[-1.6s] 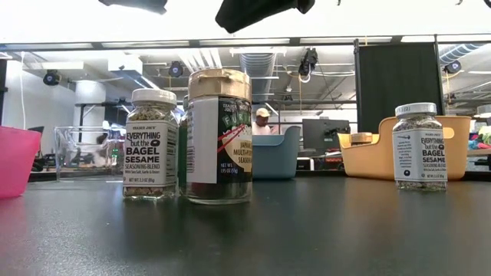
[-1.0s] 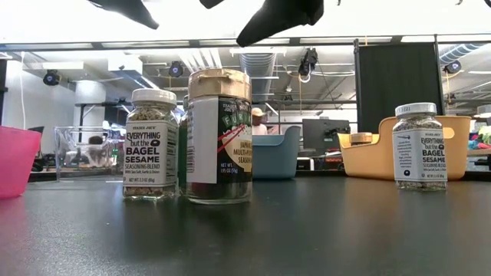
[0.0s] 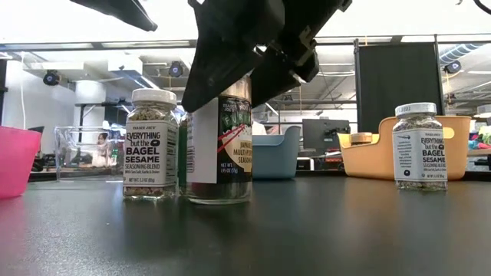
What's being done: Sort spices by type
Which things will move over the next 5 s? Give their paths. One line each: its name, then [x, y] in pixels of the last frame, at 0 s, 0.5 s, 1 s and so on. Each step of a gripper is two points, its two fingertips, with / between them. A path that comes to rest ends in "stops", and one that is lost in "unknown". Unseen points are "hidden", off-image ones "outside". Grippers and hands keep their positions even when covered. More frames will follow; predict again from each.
furikake jar with gold lid: [219, 136] [220, 123] [220, 109] [270, 80] [321, 52] [358, 65] [370, 84] [377, 99] [385, 119] [382, 135] [383, 145]
right gripper: [185, 110]/[244, 112] [188, 94]/[244, 100] [192, 78]/[244, 88] [248, 59]/[290, 63] [303, 40]/[336, 38] [342, 57]/[373, 52] [355, 78]/[385, 74] [364, 92]/[392, 89] [373, 111]/[400, 109] [370, 125]/[397, 125] [371, 134]/[397, 134]

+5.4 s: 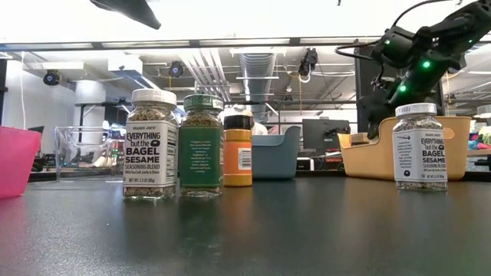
left gripper: [160, 28]/[148, 22] [160, 28]/[148, 22] [160, 28]/[148, 22] [160, 28]/[148, 22] [160, 28]/[148, 22] [162, 24]/[160, 12] [170, 13]/[162, 7] [186, 33]/[178, 24] [205, 62]/[199, 47] [214, 92]/[206, 64] [215, 114]/[203, 79]
right gripper: [369, 139]/[396, 140] [369, 142]/[395, 142] [363, 143]/[401, 143] [360, 137]/[406, 138] [360, 111]/[407, 111] [345, 79]/[393, 85] [352, 41]/[368, 68] [364, 33]/[372, 50] [375, 32]/[385, 32] [382, 37]/[392, 29] [382, 43]/[392, 35]

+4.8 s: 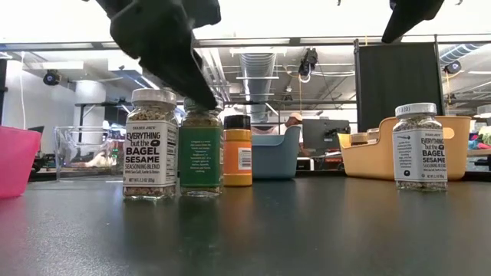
left gripper: [216, 109]/[202, 71] [215, 120]/[204, 88] [216, 121]/[207, 100] [216, 120]/[209, 107] outside outside outside outside outside outside outside
right gripper: [383, 42]/[393, 34] [381, 44]/[391, 36] [380, 45]/[391, 36] [378, 45]/[388, 36] [371, 41]/[381, 35] [365, 37]/[373, 33] [357, 35]/[365, 34] [347, 37]/[354, 38] [336, 39]/[343, 42] [333, 40]/[339, 43] [332, 39]/[338, 42]

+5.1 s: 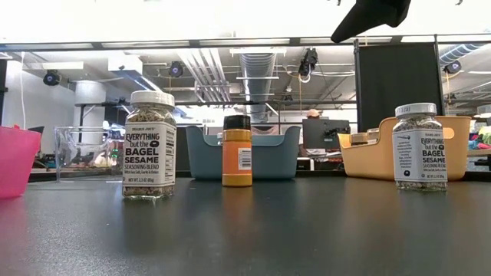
right gripper: [331, 39]/[338, 42] [331, 39]/[338, 42] [331, 39]/[338, 42] [331, 39]/[338, 42] [322, 16]/[332, 40] [298, 20]/[314, 49] [269, 52]/[289, 67] [239, 91]/[265, 91] [227, 114]/[254, 114] [218, 132]/[245, 132] [221, 131]/[244, 130]

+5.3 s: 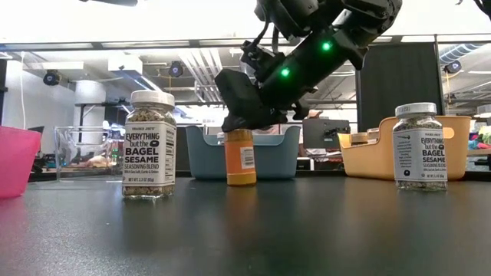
orange spice bottle with black cap: [239, 150] [223, 75] [203, 20] [184, 5] [175, 2] [173, 2] [181, 0] hidden hidden [216, 2] [245, 9]
left gripper: [136, 5]/[127, 0] outside outside outside [169, 0]/[155, 1] [175, 0]/[157, 0] outside outside outside outside outside
right gripper: [222, 130]/[244, 129] [211, 49]/[234, 53] [201, 0]/[225, 8] outside outside outside outside outside outside outside [232, 8]/[251, 1]

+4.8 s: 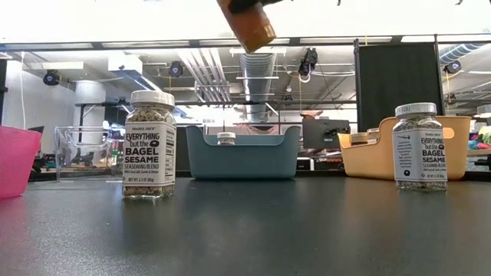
orange spice bottle with black cap: [242, 10] [250, 8] [249, 7] [249, 6] [248, 5] [190, 33] [147, 69] [122, 96] [119, 112] [123, 129] [126, 144]
left gripper: outside outside outside outside outside [185, 21]/[173, 18] [155, 55]/[142, 51] [132, 85]/[116, 79] [129, 101]/[113, 95] [132, 118]/[116, 111] [136, 131]/[119, 125]
right gripper: [229, 10]/[248, 2] [237, 6]/[256, 0] [236, 4]/[257, 0] [236, 2]/[258, 0] [235, 0]/[259, 0] [248, 8]/[265, 16] [264, 27]/[277, 33] [266, 25]/[277, 30] [259, 38]/[267, 45] [252, 46]/[259, 57] [250, 44]/[257, 57]

